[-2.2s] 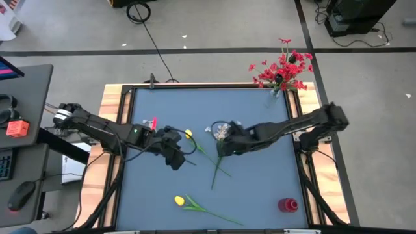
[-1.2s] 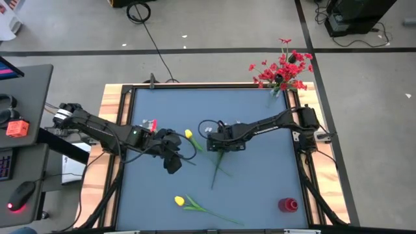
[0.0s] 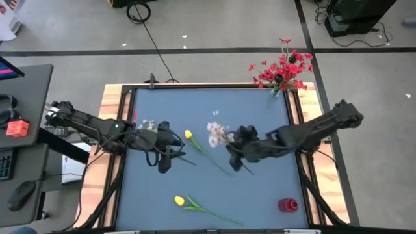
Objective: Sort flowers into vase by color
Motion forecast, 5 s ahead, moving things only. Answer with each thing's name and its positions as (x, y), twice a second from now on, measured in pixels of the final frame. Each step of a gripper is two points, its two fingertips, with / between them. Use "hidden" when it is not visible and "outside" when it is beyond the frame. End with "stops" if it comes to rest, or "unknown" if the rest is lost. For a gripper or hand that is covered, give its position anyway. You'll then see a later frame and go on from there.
white blossom sprig: (225, 140) (261, 129) (298, 129) (307, 136) (312, 148) (316, 167) (318, 187) (307, 189) (304, 189) (307, 199) (307, 207)
robot's left gripper: (184, 145)/(185, 153) (184, 145)/(185, 153) (184, 145)/(185, 153) (187, 135)/(189, 143) (189, 127)/(190, 135) stops
robot's right gripper: (226, 145)/(227, 145) (259, 138)/(259, 137) (291, 141)/(291, 141) (299, 146)/(299, 145) (303, 155)/(302, 155) (314, 188)/(313, 187) (313, 197)/(313, 196) (304, 198)/(303, 197) (303, 201)/(298, 195) (314, 207)/(305, 199) (310, 214)/(304, 208)

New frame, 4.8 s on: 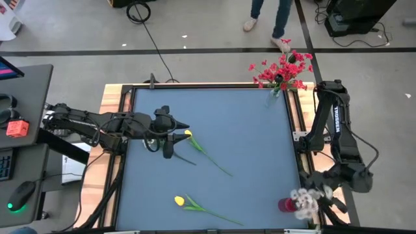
white blossom sprig: (306, 204) (310, 213) stops
robot's left gripper: (189, 127)/(190, 135) (189, 127)/(190, 135) (189, 127)/(190, 135) (189, 127)/(190, 135) (189, 127)/(190, 135) (189, 127)/(190, 135) (189, 127)/(190, 135) (190, 125)/(191, 134) (172, 136)/(174, 143) (160, 137)/(163, 144) (160, 137)/(163, 144)
robot's right gripper: (308, 211)/(301, 203) (314, 216)/(309, 209) (320, 211)/(315, 206) (324, 203)/(317, 200) (301, 166)/(295, 164) (266, 158)/(263, 154) (234, 142)/(232, 140) (210, 147)/(210, 142) (200, 152)/(202, 149) (181, 154)/(184, 148) (175, 159)/(177, 150)

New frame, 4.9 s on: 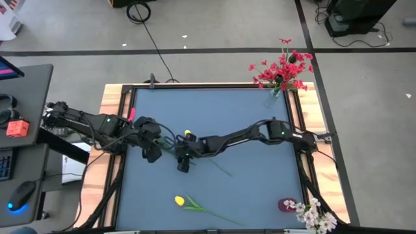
white blossom sprig: (162, 140) (162, 140) (179, 146) (182, 148) (184, 150) (182, 146) (182, 128) (191, 117) (200, 117) (199, 129) (210, 150)
robot's left gripper: (160, 137)/(163, 144) (160, 136)/(163, 143) (160, 135)/(163, 142) (160, 135)/(163, 142) (160, 135)/(164, 141) (160, 133)/(164, 139) (151, 124)/(154, 130) (157, 121)/(159, 128) (162, 121)/(162, 133) stops
robot's right gripper: (175, 158)/(177, 150) (182, 157)/(182, 154) (201, 163)/(202, 162) (185, 160)/(189, 150) (189, 158)/(190, 154) (187, 153)/(187, 152) (185, 138)/(185, 137) (197, 129)/(197, 128) (206, 132)/(206, 131) (210, 143)/(210, 143) (219, 156)/(219, 155)

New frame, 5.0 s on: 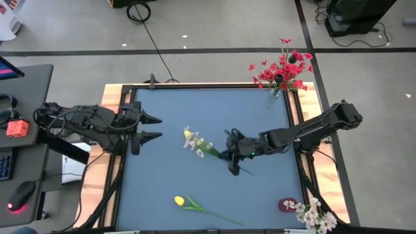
white blossom sprig: (210, 150) (211, 167) (203, 161) (196, 156) (188, 150) (222, 152) (283, 175) (294, 180) (299, 186) (297, 192) (298, 200)
robot's right gripper: (219, 156)/(219, 155) (218, 172)/(219, 172) (214, 177)/(215, 169) (211, 172)/(212, 168) (198, 159)/(198, 159) (230, 166)/(230, 166) (280, 187)/(279, 186) (300, 188)/(299, 188) (302, 194)/(301, 194) (299, 199)/(297, 199) (302, 205)/(296, 203)

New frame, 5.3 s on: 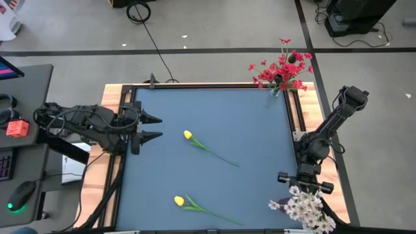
white blossom sprig: (300, 205) (311, 210) (306, 201) (307, 200) (307, 200) (308, 200) (303, 199) (298, 198) stops
robot's right gripper: (306, 207)/(297, 205) (316, 211)/(302, 209) (315, 206)/(302, 204) (313, 206)/(299, 204) (316, 206)/(303, 205) (318, 199)/(305, 199) (307, 193)/(296, 192) (290, 177)/(280, 173) (244, 155)/(241, 148) (213, 153)/(215, 147) (200, 149)/(202, 143)

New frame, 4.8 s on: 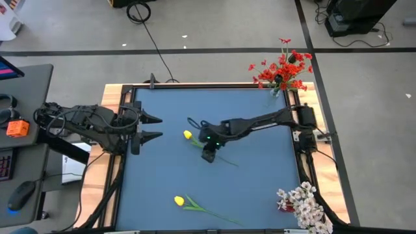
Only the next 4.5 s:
white blossom sprig: (298, 198) (298, 198) (298, 198) (298, 198) (298, 198) (298, 198) (298, 198) (300, 198) (309, 200) (309, 200)
yellow tulip: (206, 148) (206, 148) (207, 146) (204, 142) (206, 139) (238, 157) (273, 173) (283, 180) (288, 184) (292, 185)
robot's right gripper: (204, 153)/(206, 148) (200, 149)/(203, 143) (202, 148)/(204, 144) (195, 141)/(195, 140) (202, 140)/(202, 140) (233, 162)/(233, 162) (278, 181)/(278, 180) (288, 188)/(287, 188) (291, 192)/(290, 191) (295, 193)/(294, 193)

